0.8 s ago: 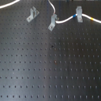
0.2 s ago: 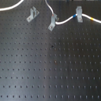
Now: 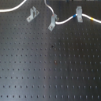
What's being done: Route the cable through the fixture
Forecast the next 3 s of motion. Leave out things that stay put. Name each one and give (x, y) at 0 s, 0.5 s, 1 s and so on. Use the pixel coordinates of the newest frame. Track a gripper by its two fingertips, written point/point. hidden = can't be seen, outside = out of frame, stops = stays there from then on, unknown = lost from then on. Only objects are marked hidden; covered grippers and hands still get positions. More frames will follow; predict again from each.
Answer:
white cable: (53, 15) (53, 14) (52, 14) (52, 13) (52, 13) stops
robot gripper: outside outside outside (34, 6)/(36, 6) (33, 5)/(35, 5) (31, 4)/(33, 4) (30, 3)/(32, 3)

